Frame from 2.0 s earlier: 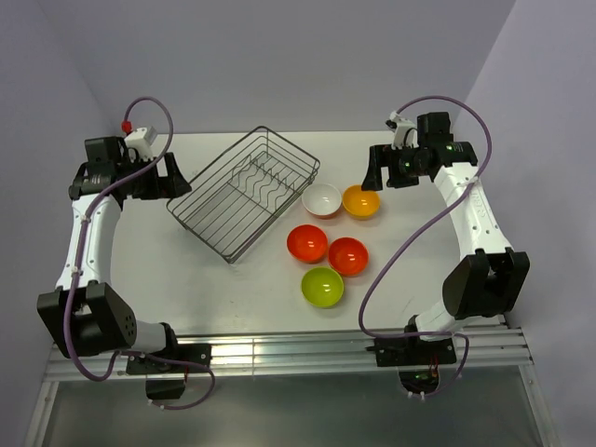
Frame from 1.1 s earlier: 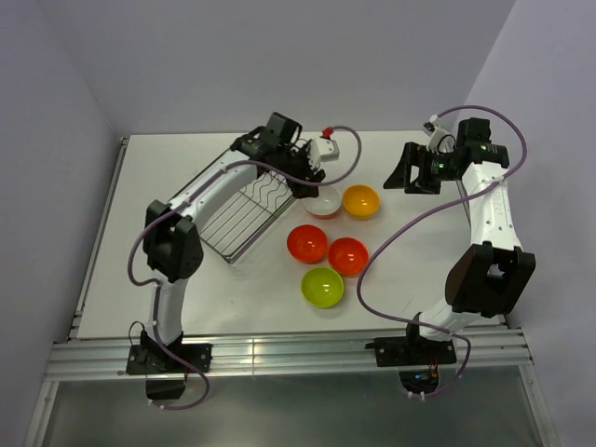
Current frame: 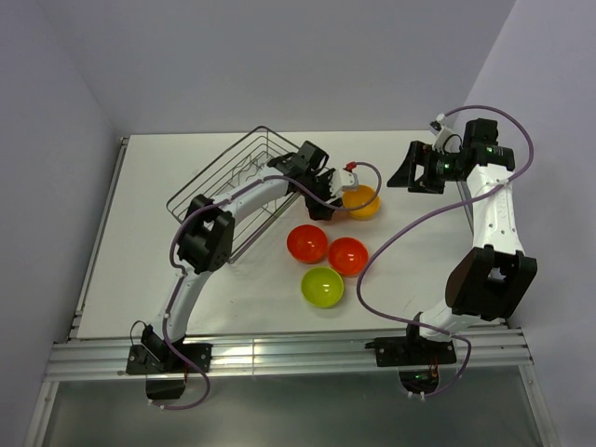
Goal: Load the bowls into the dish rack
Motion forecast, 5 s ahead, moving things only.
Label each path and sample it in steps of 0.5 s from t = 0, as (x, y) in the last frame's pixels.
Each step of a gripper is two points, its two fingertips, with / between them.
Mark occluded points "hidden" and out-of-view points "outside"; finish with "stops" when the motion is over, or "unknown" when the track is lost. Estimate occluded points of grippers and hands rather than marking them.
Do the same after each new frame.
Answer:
orange bowl with white interior: (321, 201) (321, 201) (321, 201) (323, 201) (324, 194) (322, 170) (296, 148) (274, 145) (271, 147) stops
robot's left gripper: (328, 201)/(331, 220) (327, 201)/(330, 218) (326, 211)/(327, 225) (327, 216)/(327, 219) (328, 213)/(328, 216) (342, 188)/(342, 191) (313, 164)/(315, 167) (287, 160)/(290, 162) (287, 161)/(290, 163) (289, 163)/(292, 166) (292, 167)/(294, 169)
robot's right gripper: (388, 184)/(408, 189) (389, 184)/(409, 189) (389, 185)/(409, 190) (390, 185)/(410, 190) (390, 183)/(410, 189) (399, 158)/(418, 166) (380, 118)/(390, 130) (321, 130)/(331, 139) (284, 145)/(301, 153) (275, 145)/(294, 151) (272, 148)/(290, 154)

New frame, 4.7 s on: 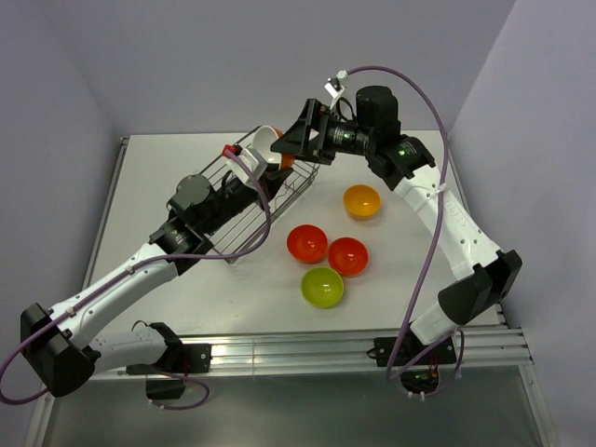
orange bowl with white interior: (273, 149) (276, 152) (276, 154) (278, 154) (287, 148) (290, 138) (286, 133) (280, 137) (274, 142) (262, 150) (258, 155)
robot's left gripper: (290, 164)/(292, 167) (292, 169)/(294, 171) (292, 170)/(294, 172) (287, 167)/(296, 177) (268, 160)/(293, 181) (222, 154)/(251, 166) (192, 159)/(222, 163) (184, 163)/(214, 163) (178, 166)/(208, 166) (175, 168)/(205, 167) (175, 170)/(205, 170)
robot's right gripper: (271, 147)/(291, 154) (274, 151)/(290, 156) (275, 153)/(290, 157) (278, 150)/(293, 155) (283, 144)/(299, 148) (285, 130)/(302, 130) (282, 132)/(299, 125) (270, 139)/(285, 126) (266, 150)/(280, 134) (254, 161)/(265, 142) (257, 160)/(265, 140)

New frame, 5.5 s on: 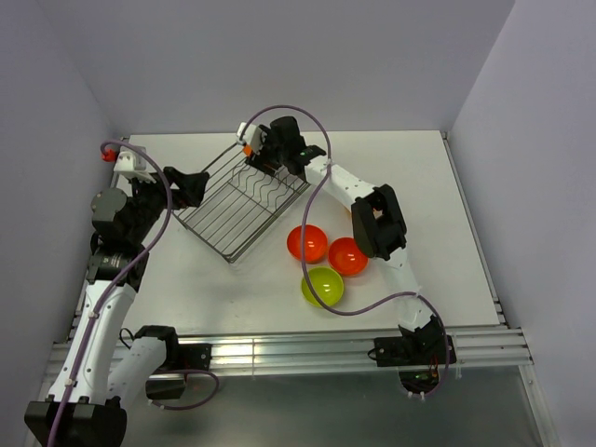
lime green bowl: (322, 287) (322, 287) (322, 287) (322, 287) (322, 287) (322, 287) (322, 287) (322, 287) (320, 289) (317, 292) (310, 249)
robot's left gripper: (176, 171)/(206, 172) (177, 172)/(207, 173) (178, 173)/(208, 174) (180, 173)/(209, 175) (188, 178)/(216, 183) (219, 200)/(240, 211) (272, 246)/(287, 258) (299, 265)/(313, 277) (302, 278)/(313, 287) (306, 284)/(307, 284) (303, 231)/(303, 231)
robot's right gripper: (258, 165)/(266, 146) (258, 169)/(265, 149) (256, 172)/(266, 146) (246, 165)/(259, 139) (248, 131)/(268, 105) (333, 174)/(355, 162) (371, 191)/(396, 189) (380, 195)/(404, 195) (383, 196)/(408, 195) (383, 195)/(409, 195) (380, 184)/(404, 184)

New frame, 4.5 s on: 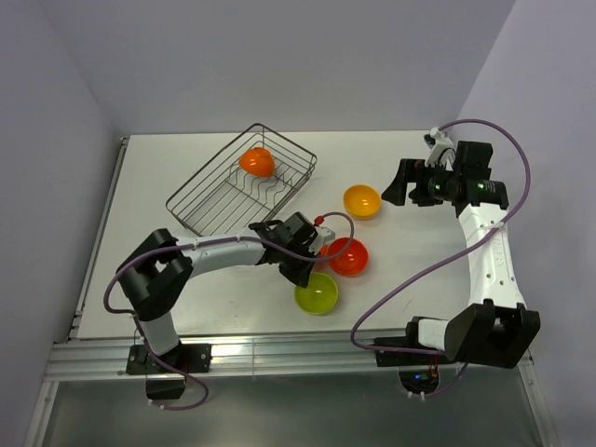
lime green bowl: (317, 292) (308, 244) (283, 179) (276, 167) (274, 163) (275, 164) (275, 163) (274, 160) (282, 139) (293, 148) (291, 155)
robot's left gripper: (306, 284)/(306, 285) (300, 222)/(301, 223) (271, 169)/(271, 169) (262, 164)/(263, 164) (265, 164)/(266, 164) (266, 166)/(267, 166) (265, 167)/(269, 167) (257, 172)/(272, 168) (230, 166)/(249, 160) (222, 169)/(241, 163) (218, 174)/(238, 168)
robot's right gripper: (383, 195)/(409, 195) (379, 182)/(403, 182) (357, 146)/(373, 150) (300, 159)/(316, 167) (280, 159)/(296, 167) (276, 160)/(288, 167) (276, 161)/(287, 167) (277, 157)/(290, 159) (279, 138)/(298, 133) (288, 153)/(306, 143) (284, 159)/(300, 144)

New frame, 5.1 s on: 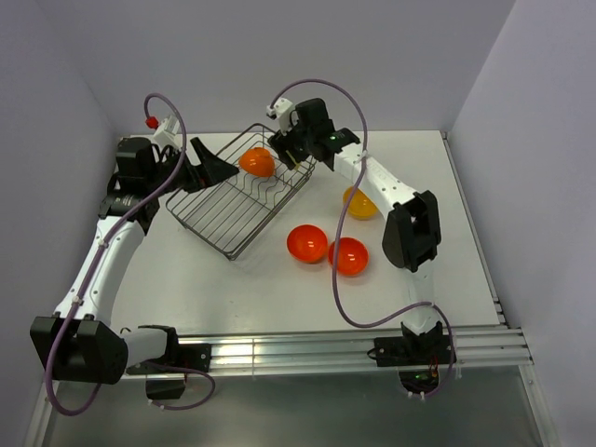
lime green bowl: (290, 156) (290, 161) (290, 162) (289, 166) stops
robot's right gripper: (282, 159)/(297, 142) (284, 166)/(298, 149) (285, 169)/(298, 151) (286, 175)/(298, 157) (285, 176)/(296, 157) (284, 178)/(295, 159) (282, 182)/(295, 157) (276, 175)/(290, 152) (276, 173)/(292, 150) (282, 174)/(295, 158) (284, 176)/(296, 159)

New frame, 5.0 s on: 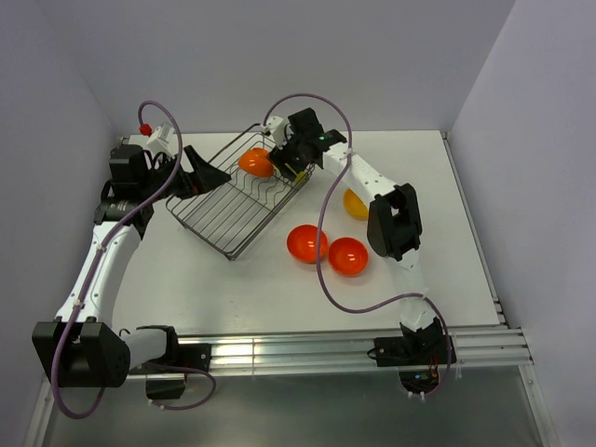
robot's left gripper: (209, 181)/(229, 176) (209, 181)/(229, 176) (209, 182)/(228, 176) (209, 182)/(228, 176) (209, 182)/(228, 176) (209, 182)/(228, 176) (206, 178)/(227, 172) (202, 172)/(224, 165) (195, 168)/(216, 159) (190, 169)/(210, 159) (188, 169)/(208, 159)
robot's right gripper: (284, 176)/(296, 159) (286, 177)/(296, 159) (289, 179)/(297, 159) (289, 179)/(298, 160) (288, 182)/(299, 164) (285, 187)/(300, 164) (279, 166)/(298, 145) (274, 155)/(291, 136) (257, 179)/(275, 157) stops

